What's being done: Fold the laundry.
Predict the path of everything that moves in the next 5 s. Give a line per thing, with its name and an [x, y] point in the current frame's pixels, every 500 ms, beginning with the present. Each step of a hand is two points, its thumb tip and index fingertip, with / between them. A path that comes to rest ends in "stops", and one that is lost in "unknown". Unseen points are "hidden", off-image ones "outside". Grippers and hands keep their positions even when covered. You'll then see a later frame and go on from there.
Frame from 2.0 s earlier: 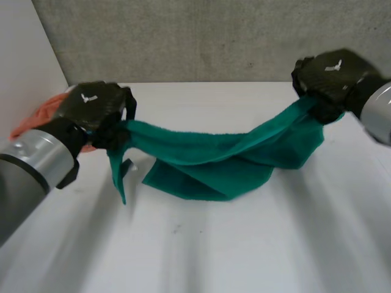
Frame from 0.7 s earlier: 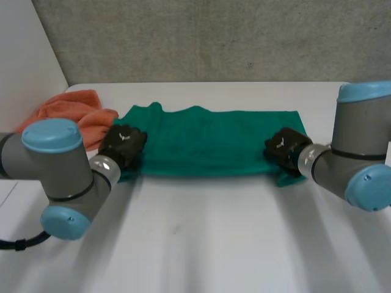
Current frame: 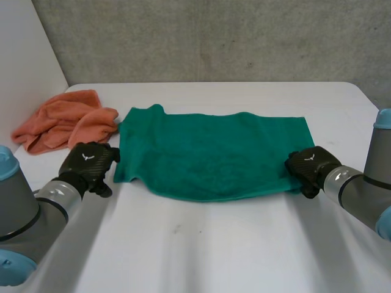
green towel: [214, 154] [217, 158] [217, 158] [217, 155] [217, 147] [218, 139] [219, 131] [227, 143] [232, 151] stops
left robot hand: [108, 193]/[117, 160] [141, 184]/[150, 154] [138, 185]/[146, 159] [132, 176]/[140, 156] [126, 161]/[133, 145] [127, 154]/[135, 137] [128, 147]/[136, 129] [130, 157]/[139, 136] [125, 159]/[135, 136] stops
right robot hand: [307, 193]/[289, 169] [302, 200]/[283, 174] [302, 200]/[284, 174] [305, 192]/[288, 168] [306, 176]/[291, 157] [298, 165]/[285, 150] [290, 153]/[280, 143] [290, 160]/[280, 151] [322, 195]/[314, 163] [307, 199]/[306, 164] [297, 190]/[298, 167]

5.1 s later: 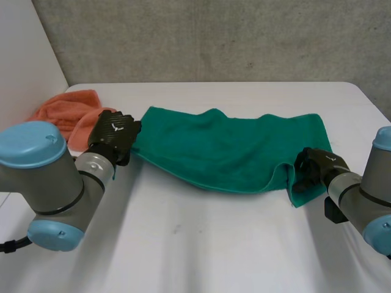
green towel: [230, 152] [230, 152] [225, 175] [221, 192] [226, 187] [222, 182] [226, 183] [245, 184] [255, 184] [214, 195] [225, 198]
left robot hand: [125, 162]/[136, 138] [125, 164]/[136, 139] [115, 203]/[125, 186] [114, 221]/[123, 209] [141, 160]/[149, 148] [148, 154]/[160, 132] [142, 189]/[164, 137] [140, 184]/[161, 132] [133, 172]/[154, 116] [144, 177]/[166, 118] [154, 191]/[177, 134]
right robot hand: [296, 188]/[297, 168] [280, 186]/[280, 161] [321, 212]/[308, 190] [346, 220]/[325, 202] [312, 164]/[300, 149] [312, 153]/[300, 128] [341, 216]/[323, 177] [357, 187]/[341, 162] [283, 157]/[254, 124] [229, 204]/[191, 162] [261, 213]/[235, 178]

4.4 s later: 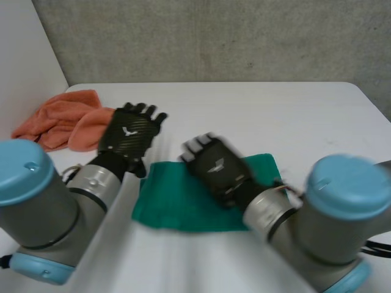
green towel: [211, 195] [222, 198] [233, 201] [237, 204] [228, 208] stops
left robot hand: [142, 175]/[164, 115] [152, 188]/[175, 131] [163, 202]/[186, 146] [168, 204]/[190, 146] [166, 186]/[182, 123] [185, 210]/[197, 149] [194, 242]/[207, 182] [196, 202]/[219, 138] [205, 181]/[248, 112] [204, 183]/[247, 114] [205, 185]/[246, 115]
right robot hand: [223, 203]/[183, 159] [254, 211]/[226, 175] [286, 219]/[270, 192] [292, 217]/[279, 186] [258, 199]/[237, 146] [246, 206]/[226, 151] [250, 218]/[234, 169] [264, 214]/[248, 159] [266, 238]/[255, 184] [257, 237]/[248, 191] [256, 229]/[248, 194]

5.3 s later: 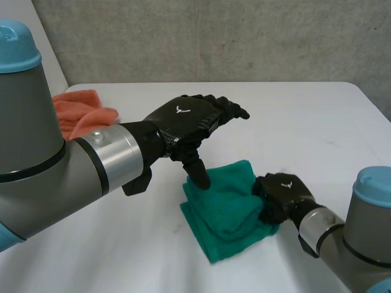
green towel: [229, 211] [279, 146] [316, 141] [353, 135] [362, 134] stops
orange towel: [67, 123] [67, 123] [67, 123] [67, 123] [67, 123] [67, 123] [101, 125] [229, 214] [227, 214] [227, 214] [219, 200]
left robot hand: [205, 186]/[247, 117] [203, 184]/[243, 115] [203, 186]/[241, 118] [202, 187]/[240, 120] [149, 154]/[170, 98] [63, 143]/[77, 104] [108, 128]/[118, 110] [215, 199]/[238, 144] [134, 201]/[164, 154] [141, 162]/[161, 119] [142, 130]/[155, 103]
right robot hand: [263, 217]/[255, 192] [305, 130]/[296, 116] outside outside outside [247, 223]/[213, 171] [283, 208]/[255, 154] [313, 184]/[296, 130] [309, 267]/[265, 210] [332, 285]/[273, 227] [319, 235]/[282, 199]

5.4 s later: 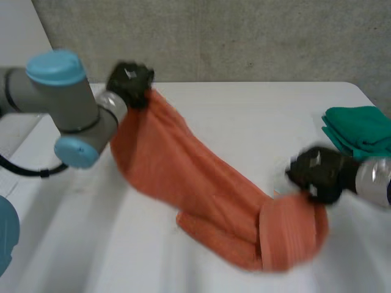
orange towel: [213, 189] [160, 119] [177, 138] [173, 128] [169, 118] [172, 123] [183, 115] [185, 110] [185, 119] [183, 116] [182, 115]
left robot hand: [144, 104]/[150, 90] [93, 47]/[91, 29] [134, 108]/[141, 88] [128, 73]/[135, 57] [123, 39]/[130, 25] [124, 29]/[130, 15] outside [158, 55]/[161, 37] [148, 32]/[154, 21] [134, 1]/[144, 0] [125, 0]/[137, 0]
right robot hand: [309, 194]/[290, 176] [297, 81]/[270, 43] [268, 134]/[251, 84] [267, 121]/[255, 86] [266, 108]/[259, 87] [267, 110]/[263, 102] outside [282, 122]/[268, 77] [263, 138]/[252, 106] [244, 158]/[232, 139] [270, 155]/[241, 116]

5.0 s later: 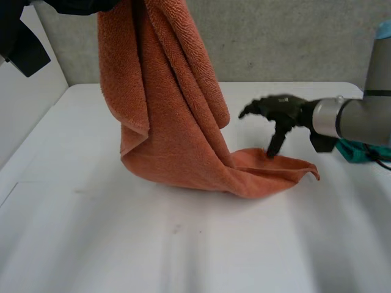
orange towel: [182, 115] [182, 116] [217, 153] [243, 178] [232, 170] [220, 162] [212, 156] [215, 153] [219, 152] [215, 113] [192, 18]
left robot hand: [125, 0]/[137, 0] [126, 0]/[139, 0] [123, 84]/[132, 76] [125, 142]/[133, 127] [119, 141]/[129, 115] [113, 141]/[126, 104] [122, 144]/[137, 101] [156, 138]/[170, 113] [123, 125]/[129, 112] [89, 138]/[95, 121] outside
right robot hand: [270, 155]/[241, 116] [282, 198]/[261, 167] [308, 170]/[287, 150] [313, 133]/[298, 120] [310, 148]/[292, 129] [307, 163]/[286, 139] [305, 178]/[281, 150] [314, 174]/[290, 145] [332, 146]/[310, 122] [335, 136]/[317, 120] outside

